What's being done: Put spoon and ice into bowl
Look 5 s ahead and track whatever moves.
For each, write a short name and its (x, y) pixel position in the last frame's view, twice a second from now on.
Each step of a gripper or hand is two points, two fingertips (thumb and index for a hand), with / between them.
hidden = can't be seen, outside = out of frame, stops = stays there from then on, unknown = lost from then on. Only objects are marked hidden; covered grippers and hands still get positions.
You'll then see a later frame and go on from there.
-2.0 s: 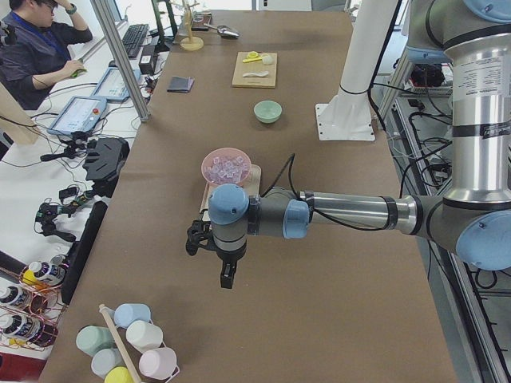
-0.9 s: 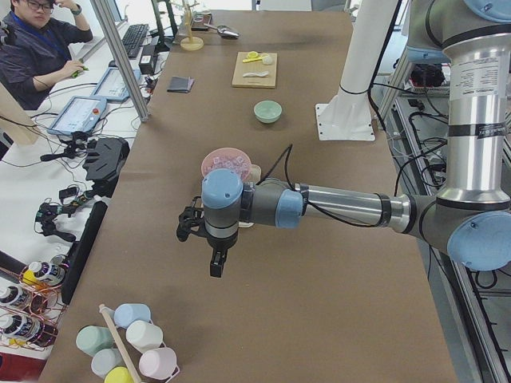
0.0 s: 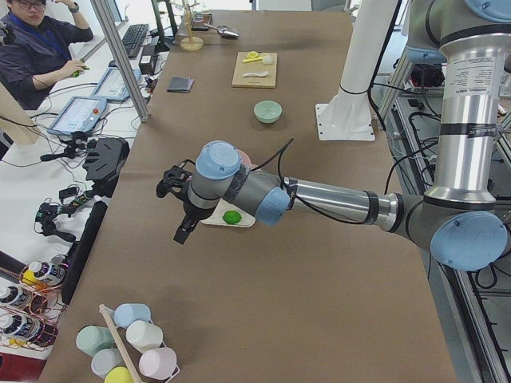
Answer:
clear ice cube: hidden hidden (231, 180) (231, 180) (231, 180) (231, 180) (231, 180) (232, 179) (233, 177) (234, 155) (241, 135)
hand on the left: (56, 2)/(50, 0) (52, 5)/(46, 1) (48, 7)/(42, 2) (46, 9)/(40, 3) (45, 10)/(38, 5) (47, 11)/(42, 4) (49, 12)/(45, 4) stops
robot's left gripper: (181, 239)/(198, 215) (187, 204)/(204, 185) (202, 178)/(217, 161) (216, 171)/(229, 157) (223, 174)/(233, 163) (226, 178)/(235, 169) (229, 181)/(238, 173) (231, 183)/(238, 177) (233, 180)/(237, 176) (234, 163)/(239, 159) (236, 131)/(239, 126)
robot's right gripper: (249, 1)/outside (247, 9)/(244, 2) (246, 19)/(244, 13) (246, 25)/(244, 17) stops

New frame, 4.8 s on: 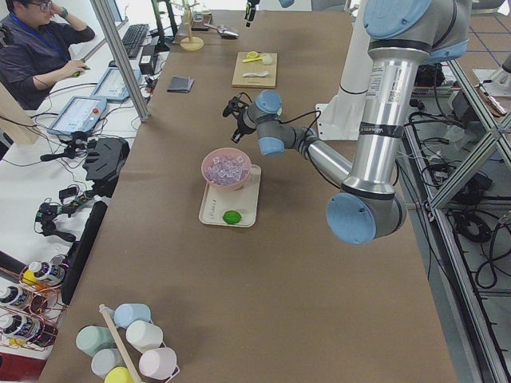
clear ice cube: (234, 141) (254, 123) (265, 115) hidden hidden hidden (269, 116) stops
robot's left gripper: (233, 141)/(236, 136) (250, 121)/(252, 116) (266, 111)/(268, 106) (267, 113)/(270, 107) (264, 106)/(271, 90) (232, 133)/(240, 116) (198, 186)/(212, 170) (187, 253)/(208, 232) (186, 271)/(209, 249) stops
robot's right gripper: (247, 25)/(245, 18) (247, 26)/(245, 19) (247, 27)/(245, 19) (247, 27)/(245, 20) (246, 30)/(244, 22) (246, 38)/(245, 31) (247, 50)/(247, 42) (249, 57)/(249, 48) (250, 69)/(250, 61) (250, 74)/(250, 68) (251, 76)/(251, 70)

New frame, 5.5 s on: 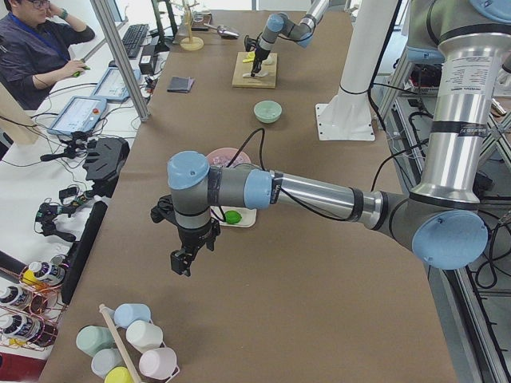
white spoon: (256, 74) (258, 80) (260, 85) (261, 92) (263, 100) (264, 107) stops
hand on the left: (47, 14)/(44, 6) (47, 14)/(44, 6) (47, 14)/(44, 6) (47, 13)/(43, 5) (46, 13)/(43, 5) (46, 12)/(42, 4) (46, 12)/(41, 4) (46, 13)/(41, 5) (47, 14)/(40, 6) (49, 11)/(43, 4) (53, 5)/(47, 1)
robot's left gripper: (187, 274)/(210, 251) (188, 274)/(210, 251) (190, 278)/(212, 254) (194, 282)/(215, 258) (196, 288)/(217, 263) (196, 289)/(217, 264) (197, 289)/(217, 264) (210, 295)/(225, 267) (225, 280)/(235, 251) (231, 279)/(239, 250) (233, 281)/(241, 252)
robot's right gripper: (251, 75)/(251, 74) (248, 78)/(249, 76) (251, 85)/(252, 83) (262, 95)/(263, 93) (262, 103)/(264, 102) (261, 105)/(263, 103) (252, 102)/(260, 93) (242, 87)/(248, 77) (239, 61)/(240, 50) (239, 29)/(238, 20) (250, 7)/outside

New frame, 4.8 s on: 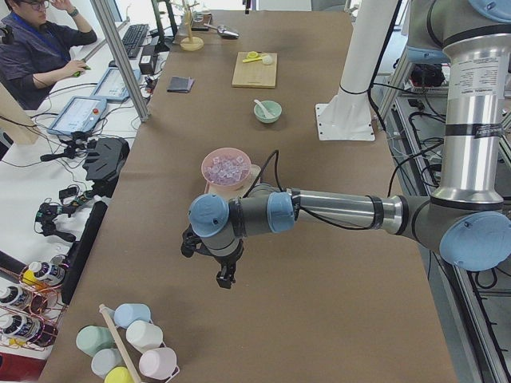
robot's left gripper: (232, 280)/(240, 251) (234, 282)/(242, 252) (233, 280)/(241, 250) (232, 281)/(241, 251) (233, 284)/(238, 253) (232, 290)/(234, 259) stops
robot's right gripper: (246, 13)/(243, 5) (257, 1)/outside (263, 1)/outside stops

